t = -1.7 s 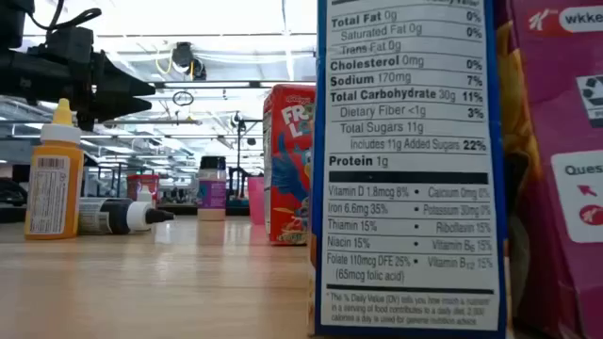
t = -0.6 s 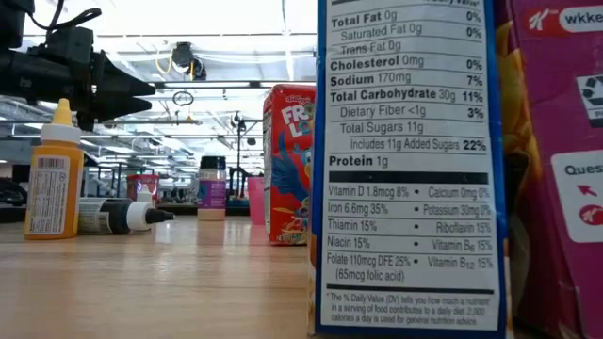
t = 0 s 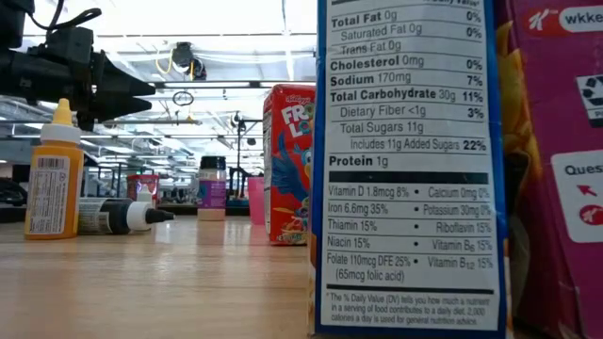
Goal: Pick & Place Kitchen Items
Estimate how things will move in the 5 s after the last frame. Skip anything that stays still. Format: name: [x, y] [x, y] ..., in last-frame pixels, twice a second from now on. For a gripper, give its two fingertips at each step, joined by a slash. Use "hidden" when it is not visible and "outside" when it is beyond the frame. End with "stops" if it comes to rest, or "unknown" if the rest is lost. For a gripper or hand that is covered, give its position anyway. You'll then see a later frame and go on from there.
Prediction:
robot's left gripper: [155, 105]/[158, 92] [154, 104]/[158, 95] [154, 95]/[158, 87] [154, 66]/[154, 43] [182, 8]/outside outside outside stops
robot's right gripper: [454, 98]/[456, 118] [454, 91]/[456, 111] [457, 70]/[456, 93] [462, 48]/[458, 73] [427, 4]/[426, 30] [420, 4]/[422, 27] [476, 81]/[488, 88] [494, 118]/[510, 117] [486, 127]/[508, 125] [494, 166]/[517, 163] [478, 176]/[495, 175]

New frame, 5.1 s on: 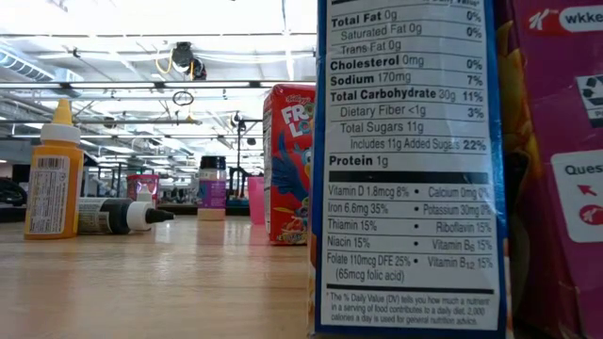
robot's right gripper: [481, 176]/[494, 175] [471, 166]/[471, 166] [423, 117]/[423, 117] [388, 132]/[388, 132] [383, 157]/[383, 157] [376, 159]/[377, 159] [374, 164]/[379, 164] [387, 132]/[396, 135] [432, 82]/[438, 88] [514, 88]/[518, 94] [573, 144]/[578, 144]

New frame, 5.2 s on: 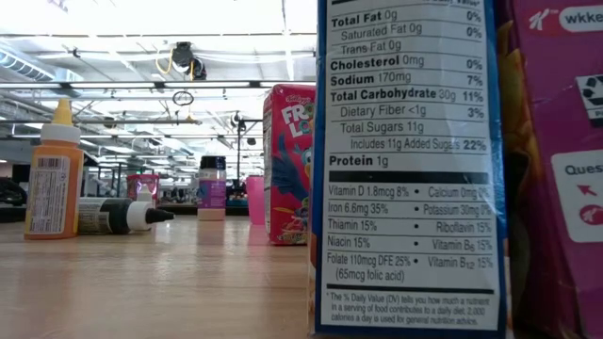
robot's left gripper: outside outside outside outside outside outside outside [330, 15]/outside [331, 26]/[340, 6] [330, 29]/[339, 10] [333, 23]/[335, 18]
robot's right gripper: [594, 161]/[598, 158] [566, 180]/[572, 176] [569, 204]/[575, 200] [566, 213]/[569, 212] [544, 186]/[548, 186] [435, 87]/[438, 90] [372, 23]/[374, 30] [347, 15]/[349, 23] [343, 15]/[345, 22] [334, 8]/[336, 16] [335, 10]/[336, 17]

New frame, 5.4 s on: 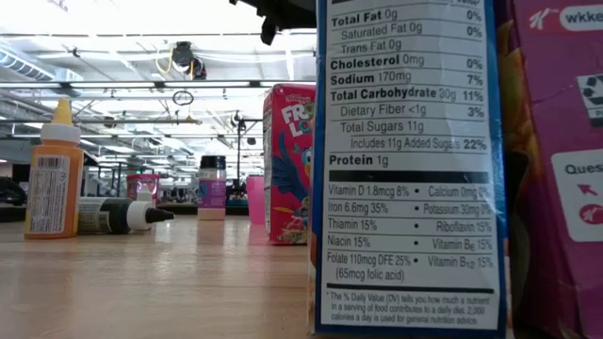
robot's left gripper: [333, 23]/[334, 20] [307, 67]/[310, 65] [284, 110]/[287, 109] [284, 173]/[286, 172] [281, 190]/[284, 189] [277, 190]/[287, 188] [280, 181]/[292, 178] [291, 103]/[300, 92] [290, 13]/outside outside outside
robot's right gripper: [333, 7]/[336, 19] [341, 17]/[344, 30] [341, 18]/[344, 31] [336, 12]/[339, 25] [336, 11]/[339, 24] [336, 13]/[339, 26] [337, 18]/[341, 30] [341, 22]/[344, 34] [342, 23]/[344, 35] [369, 11]/[368, 26] [485, 43]/[479, 58]

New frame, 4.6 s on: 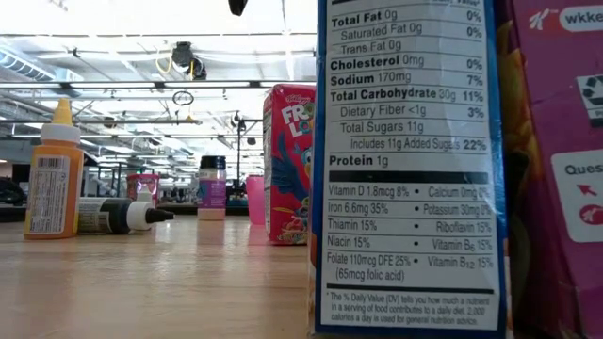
robot's right gripper: [393, 18]/[390, 33] [490, 53]/[485, 66] [524, 146]/[518, 152] [526, 184]/[521, 187] [519, 201]/[514, 204] [518, 203]/[513, 206] [518, 203]/[514, 206] [518, 203]/[516, 205] [516, 193]/[515, 194] [426, 71]/[426, 75] outside

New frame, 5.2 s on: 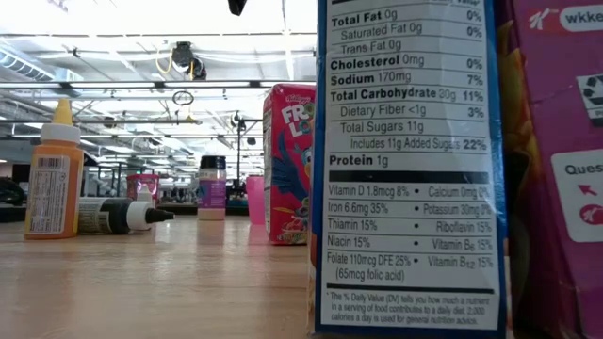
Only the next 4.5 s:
robot's left gripper: outside outside outside outside outside outside outside [275, 35]/[278, 32] [284, 121]/[288, 119] [289, 171]/[293, 169]

